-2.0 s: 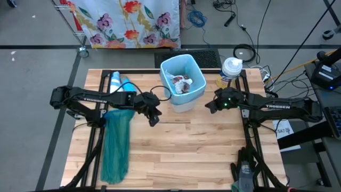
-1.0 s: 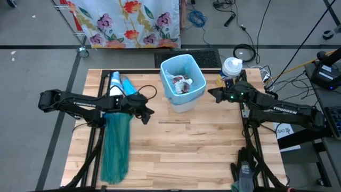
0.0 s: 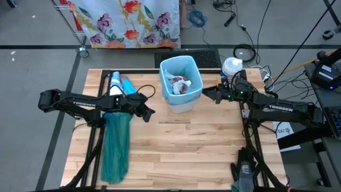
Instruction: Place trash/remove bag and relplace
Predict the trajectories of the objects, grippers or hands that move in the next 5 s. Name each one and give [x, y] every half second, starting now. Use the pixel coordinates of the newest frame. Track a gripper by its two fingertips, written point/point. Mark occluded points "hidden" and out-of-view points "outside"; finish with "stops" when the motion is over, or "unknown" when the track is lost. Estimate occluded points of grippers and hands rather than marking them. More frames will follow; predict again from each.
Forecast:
white plastic trash bin: [181, 84] [181, 84] [181, 84] [182, 85] [188, 90] [191, 94] [191, 96] [196, 98] stops
light blue trash bag: [181, 81] [181, 81] [181, 81] [182, 81] [186, 84] [188, 87] [188, 87] [191, 91] stops
crumpled paper and wrapper trash: [179, 84] [179, 84] [179, 84] [180, 85] [184, 88] [186, 90] [186, 90] [191, 96] stops
robot's left gripper: [155, 112]/[155, 112] [155, 112]/[155, 112] [155, 112]/[155, 112] [155, 112]/[155, 112] [155, 112]/[155, 112] [155, 112]/[155, 112] [160, 109]/[160, 109] [162, 106]/[162, 106] stops
robot's right gripper: [202, 91]/[202, 90] [199, 92]/[200, 91] [199, 92]/[199, 92] [204, 90]/[204, 90] [205, 89]/[205, 89] [202, 81]/[202, 81] [198, 75]/[198, 75] [196, 83]/[196, 83] stops

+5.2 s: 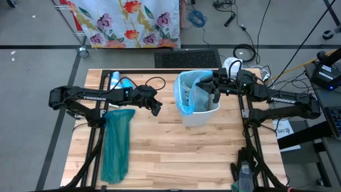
robot's left gripper: [162, 105]/[162, 105] [163, 106]/[163, 106] [168, 104]/[168, 104] [172, 101]/[172, 101] [177, 108]/[178, 111] [176, 103]/[177, 107] [174, 96]/[175, 100] [176, 97]/[177, 102] [180, 101]/[180, 104] [178, 99]/[178, 99] [174, 87]/[174, 87]

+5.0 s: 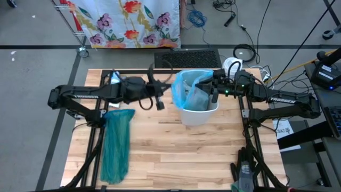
robot's left gripper: [174, 87]/[174, 87] [179, 71]/[179, 71] [181, 75]/[181, 76] [179, 76]/[181, 81] [173, 74]/[176, 79] [171, 78]/[173, 83] [172, 80]/[174, 85] [172, 80]/[174, 86] [167, 77]/[170, 85] [158, 83]/[158, 85] [153, 91]/[153, 91]
robot's right gripper: [195, 84]/[195, 84] [197, 80]/[197, 80] [202, 77]/[202, 77] [201, 79]/[201, 79] [200, 80]/[200, 80] [200, 80]/[200, 80] [200, 82]/[200, 80] [202, 84]/[202, 81] [212, 86]/[211, 82] [215, 92]/[215, 91] [221, 90]/[221, 90]

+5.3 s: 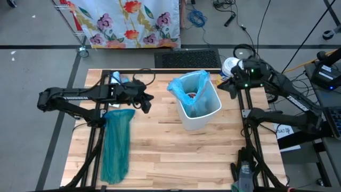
robot's left gripper: [154, 97]/[154, 97] [161, 106]/[161, 106] [167, 89]/[167, 89] [168, 71]/[168, 71] [158, 78]/[158, 78] [166, 96]/[166, 96] [171, 95]/[171, 95] [172, 90]/[172, 90] [170, 79]/[170, 79] [171, 65]/[171, 65] [166, 64]/[166, 64]
robot's right gripper: [217, 87]/[217, 87] [218, 80]/[218, 80] [208, 75]/[208, 75] [205, 70]/[205, 70] [214, 73]/[214, 73] [215, 76]/[215, 76] [215, 76]/[215, 76] [215, 75]/[215, 75] [208, 77]/[208, 77] [201, 75]/[201, 75] [207, 75]/[207, 75]

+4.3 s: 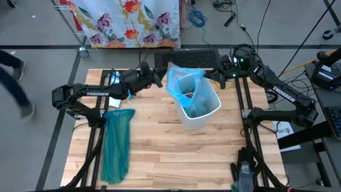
robot's left gripper: [169, 69]/[169, 69] [173, 66]/[173, 66] [155, 68]/[155, 68] [155, 84]/[155, 84] [158, 87]/[158, 87] [158, 87]/[158, 87] [158, 88]/[158, 88] [159, 88]/[159, 88] [160, 88]/[160, 88] [160, 88]/[160, 88] [161, 88]/[163, 89]
robot's right gripper: [204, 76]/[204, 76] [202, 77]/[202, 77] [216, 75]/[216, 75] stops

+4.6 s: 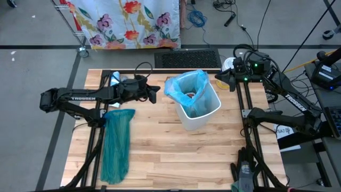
light blue trash bag: [189, 93] [190, 91] [191, 90] [192, 89] [192, 90] [193, 91] [193, 92] [193, 91] [196, 90] [201, 91] [202, 93]
robot's left gripper: [160, 88]/[160, 88] [164, 90]/[166, 92] [172, 81]/[172, 81] [174, 67]/[174, 67] [177, 75]/[177, 75] [181, 79]/[181, 79] [181, 79]/[181, 79] [181, 79]/[181, 79] [181, 81]/[181, 81] [179, 68]/[179, 68] [191, 72]/[191, 72]
robot's right gripper: [214, 76]/[214, 76] [214, 76]/[214, 76] [214, 76]/[214, 76] [210, 73]/[210, 73] [204, 75]/[204, 75] [187, 77]/[187, 76] [178, 71]/[178, 69] [173, 68]/[172, 68] [181, 56]/[181, 56] [189, 58]/[189, 58] [187, 64]/[187, 64]

